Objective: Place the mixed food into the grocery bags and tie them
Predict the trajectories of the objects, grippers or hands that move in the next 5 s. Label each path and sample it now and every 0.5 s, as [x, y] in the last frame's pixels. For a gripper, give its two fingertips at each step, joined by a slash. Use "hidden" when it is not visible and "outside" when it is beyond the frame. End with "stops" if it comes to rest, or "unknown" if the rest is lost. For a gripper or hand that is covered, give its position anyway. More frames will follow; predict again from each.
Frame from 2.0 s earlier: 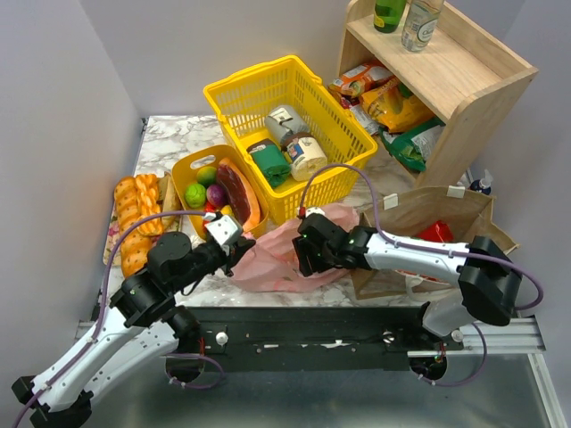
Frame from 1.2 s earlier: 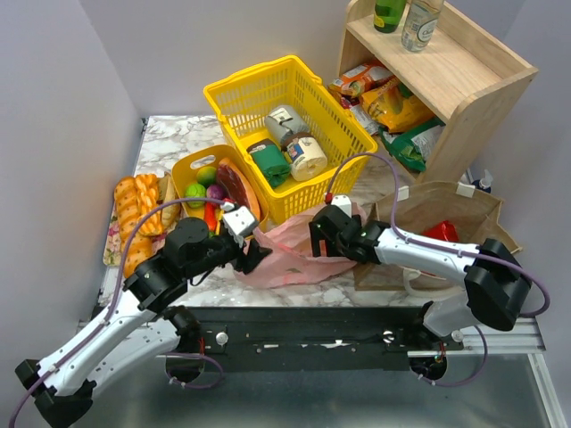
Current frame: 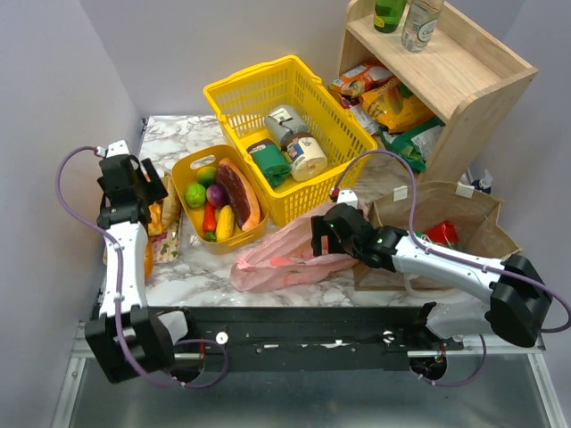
braided orange bread: [148, 204] [150, 205] [155, 195] [163, 181] [170, 167] [214, 182] [260, 200] [295, 214] [316, 219] [328, 225] [323, 234]
robot's left gripper: [131, 196]/[158, 186] [132, 198]/[145, 194] [145, 200]/[147, 199] [144, 191]/[144, 191] [156, 164]/[156, 164] [221, 155]/[221, 155] [273, 187]/[273, 187] [285, 198]/[292, 211] [244, 205]/[270, 222] [229, 233]/[256, 246] [243, 253]/[243, 253]
robot's right gripper: [313, 242]/[342, 238] [307, 244]/[333, 238] [303, 245]/[328, 237] [299, 243]/[323, 233] [298, 230]/[321, 216] [295, 213]/[317, 195] [289, 199]/[306, 180] [300, 190]/[302, 188] [333, 194]/[336, 193] [321, 208]/[324, 207] [307, 221]/[312, 217]

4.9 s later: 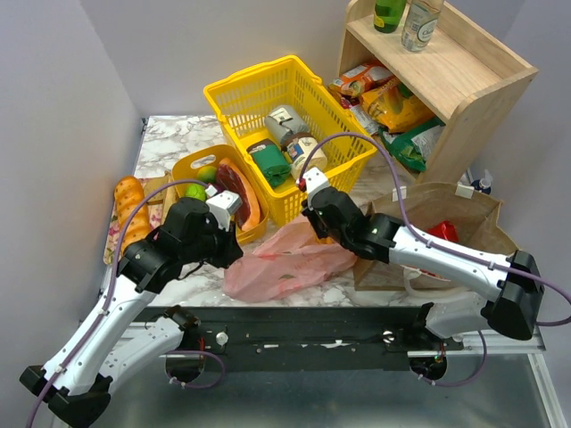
pink plastic bag: [288, 262] [290, 264] [291, 269] [292, 268] [293, 265] [293, 250] [297, 241] [305, 251] [305, 254] stops
braided orange bread: [323, 234] hidden [291, 250] [290, 250] [290, 251] [297, 236] [304, 229] [308, 242] hidden hidden hidden
robot's left gripper: [241, 252]/[243, 253] [247, 249]/[247, 249] [248, 247]/[248, 247] [248, 246]/[248, 246] [248, 246]/[248, 246] [237, 226]/[237, 226] [242, 224]/[242, 224] [262, 245]/[262, 245] stops
robot's right gripper: [311, 216]/[314, 214] [291, 233]/[314, 217] [291, 233]/[316, 218] [299, 210]/[326, 195] [304, 206]/[326, 191] [316, 204]/[316, 204] [349, 203]/[349, 203] [341, 204]/[362, 197] [307, 207]/[331, 191] [307, 220]/[324, 199] [311, 228]/[322, 211]

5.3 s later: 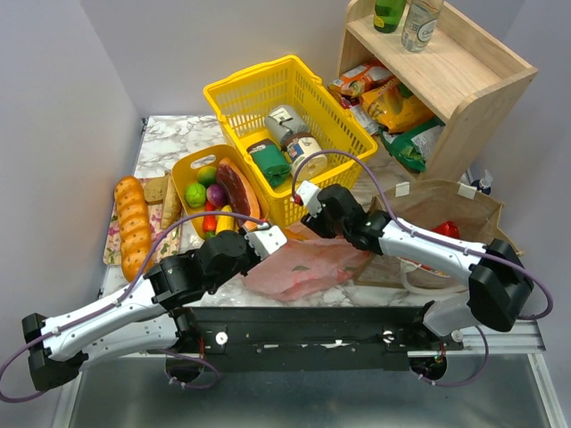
pink plastic bag: [305, 259] [309, 252] [312, 230] stops
purple onion: [217, 195] [217, 195] [217, 195] [217, 195] hidden [217, 195] [217, 195] [217, 195] [217, 195] [215, 197] [222, 174]
robot's left gripper: [261, 243]/[261, 243] [256, 239]/[256, 239] [251, 220]/[251, 220] [253, 221]/[273, 247] [230, 163]/[262, 182] [207, 162]/[225, 161] [204, 189]/[219, 190] [203, 191]/[224, 191] [209, 192]/[226, 192] [207, 195]/[221, 195] [199, 168]/[215, 170]
robot's right gripper: [319, 226]/[331, 209] [332, 203]/[332, 203] [358, 178]/[358, 178] [353, 195]/[354, 195] [341, 198]/[370, 183] [349, 200]/[378, 186] [350, 203]/[379, 188] [347, 206]/[375, 191] [341, 208]/[369, 192] [342, 207]/[370, 192] [345, 199]/[374, 184]

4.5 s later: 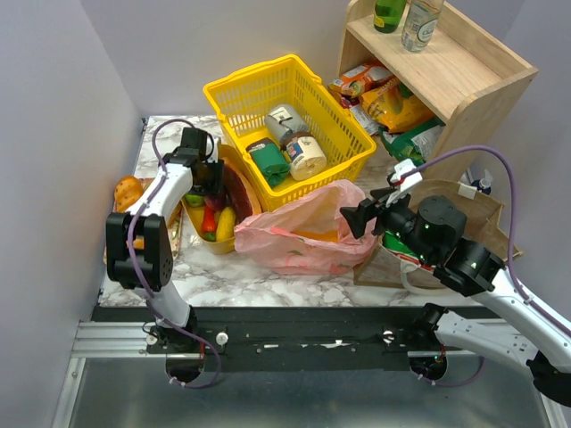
purple onion: [215, 197] [222, 172] [300, 176] [327, 203] [326, 212] [324, 217] [322, 221] stops
round green fruit: [194, 194] [196, 195] hidden [195, 193] [195, 193] [195, 193] [195, 193] [196, 193] [198, 193] [199, 193] [237, 172]
robot's left gripper: [206, 194]/[220, 195] [201, 167]/[217, 169] [280, 160]/[294, 173] [320, 198]/[331, 210] [306, 210]/[323, 228] [262, 168]/[283, 181] [187, 170]/[210, 168] [192, 176]/[212, 178] [188, 189]/[211, 191] [191, 192]/[209, 194] [191, 150]/[213, 153]
robot's right gripper: [342, 206]/[370, 191] [346, 199]/[375, 184] [353, 199]/[382, 186] [360, 203]/[389, 192] [361, 205]/[390, 194] [361, 205]/[391, 194] [359, 205]/[389, 194] [356, 209]/[385, 196] [354, 210]/[382, 197] stops

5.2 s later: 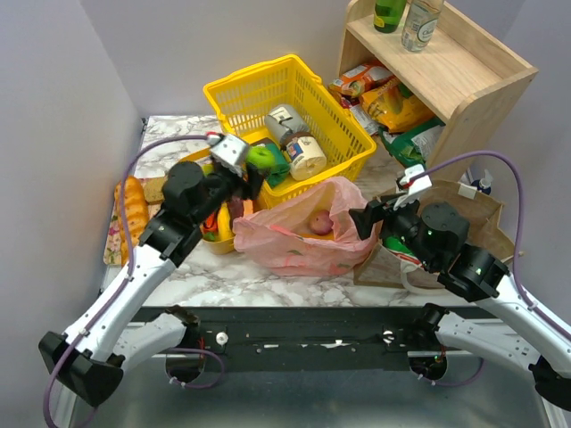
round green fruit: [260, 160] [306, 202] [325, 227] [328, 238] hidden hidden hidden hidden hidden hidden hidden
yellow corn cob: [224, 223] hidden hidden hidden [224, 225] [226, 225] [253, 219] [280, 213] [305, 210] [317, 223] [328, 236]
robot's left gripper: [250, 155]/[269, 167] [320, 207]/[328, 223] [309, 207]/[325, 230] [288, 180]/[309, 206] [193, 190]/[221, 189] [215, 222]/[230, 222] [220, 227]/[231, 228] [220, 187]/[231, 190] [306, 217]/[312, 227] [310, 208]/[316, 218] [300, 193]/[321, 220]

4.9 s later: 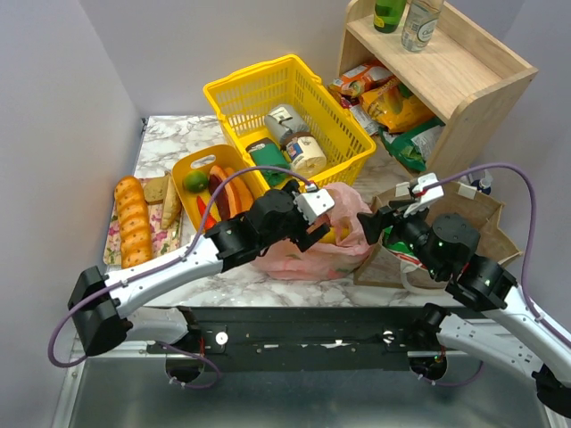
pink plastic bag: [306, 235] [306, 235] [306, 235] [306, 235] [308, 235] [309, 235] [308, 236] [307, 237] [306, 239] [303, 243] [301, 246]
braided orange bread: hidden [311, 241] [311, 241] hidden hidden hidden hidden hidden hidden hidden [319, 259]
purple onion: [317, 223] [316, 223] hidden hidden [317, 222] [314, 223] [311, 224] [310, 226] [309, 227] [307, 229] [305, 229]
yellow corn cob: [328, 235] [329, 236] hidden hidden [330, 235] [330, 235] [330, 236] [329, 238] [327, 240] [322, 243] [315, 246]
robot's left gripper: [301, 201]/[320, 228] [208, 153]/[236, 158] [189, 182]/[217, 182] [189, 183]/[218, 183] [216, 177]/[241, 191] [265, 179]/[278, 209] [285, 190]/[294, 219] [291, 203]/[298, 219] [289, 213]/[289, 213] [284, 232]/[284, 232] [288, 241]/[288, 241]
robot's right gripper: [359, 212]/[388, 201] [310, 215]/[331, 196] [238, 231]/[254, 203] [232, 232]/[240, 217] [269, 198]/[269, 198] [273, 192]/[273, 192] [269, 192]/[269, 192] [268, 187]/[268, 187] [278, 189]/[296, 173] [331, 214]/[340, 209] [319, 243]/[329, 237]

